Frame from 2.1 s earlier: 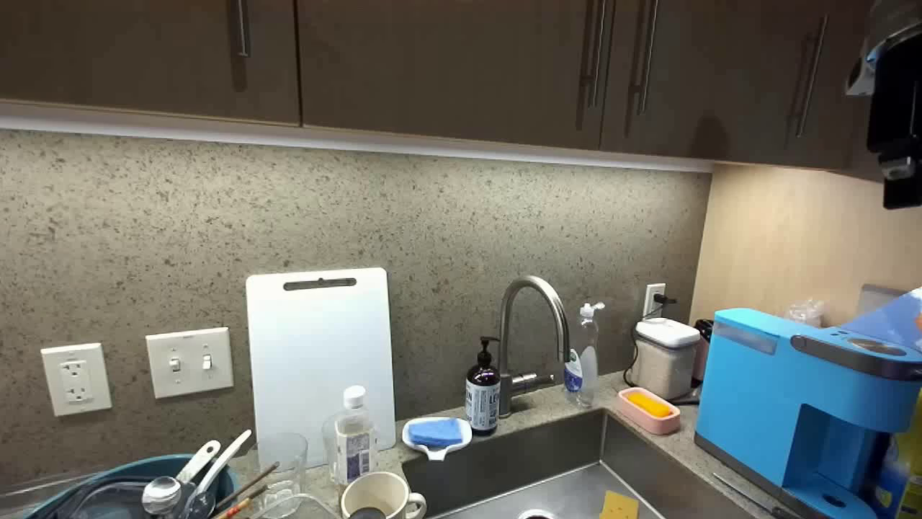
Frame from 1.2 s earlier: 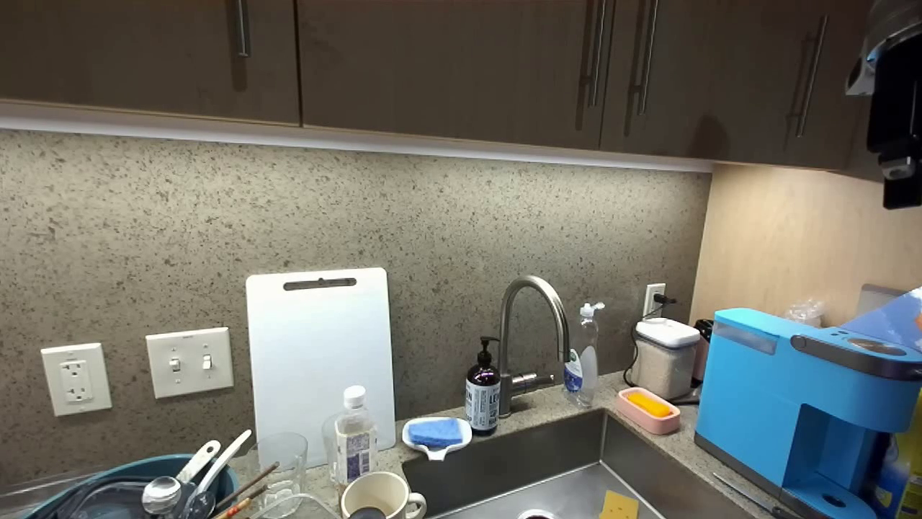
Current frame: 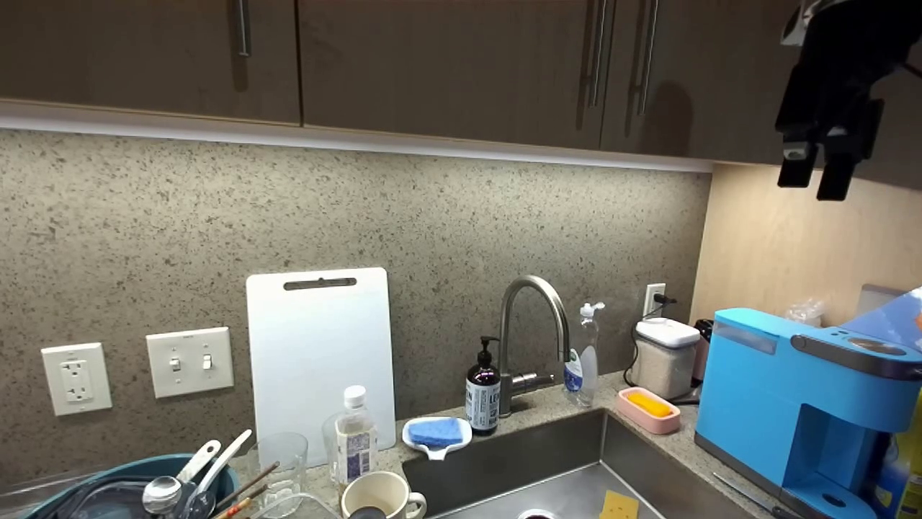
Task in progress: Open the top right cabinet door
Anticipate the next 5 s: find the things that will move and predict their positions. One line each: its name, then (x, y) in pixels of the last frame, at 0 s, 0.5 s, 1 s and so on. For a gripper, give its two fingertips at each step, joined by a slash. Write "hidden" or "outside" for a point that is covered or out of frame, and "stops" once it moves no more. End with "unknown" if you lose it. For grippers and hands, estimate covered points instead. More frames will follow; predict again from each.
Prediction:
black robot gripper: (792, 183)/(830, 196) (729, 155)/(770, 166) (691, 121)/(732, 133) (666, 79)/(709, 91) (644, 35)/(689, 48) (632, 35)/(677, 46) (624, 41)/(667, 50) (623, 43)/(657, 49) (630, 40)/(644, 41) (643, 35)/(655, 36) (654, 30)/(664, 32)

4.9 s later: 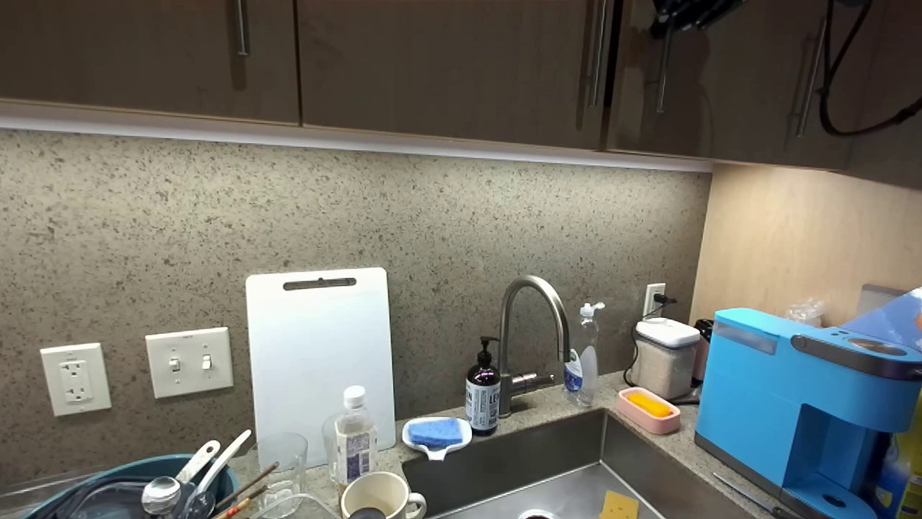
dark brown cabinet door: (693, 75) (703, 75) (713, 75) (722, 75) (719, 75) (737, 75) (763, 74) (764, 74) (787, 74) (801, 74) (804, 74)

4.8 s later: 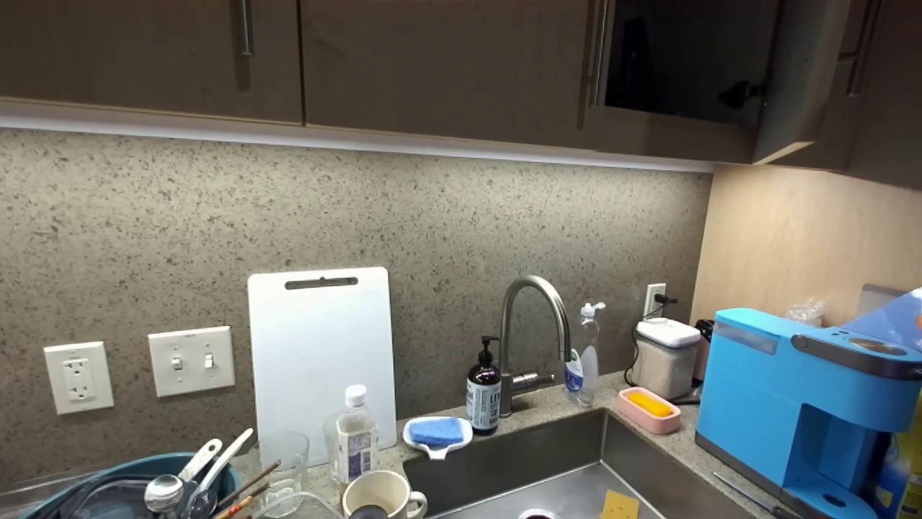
dark brown cabinet door: (802, 74) (807, 74) (812, 74) (818, 74) (831, 74) (841, 75) stops

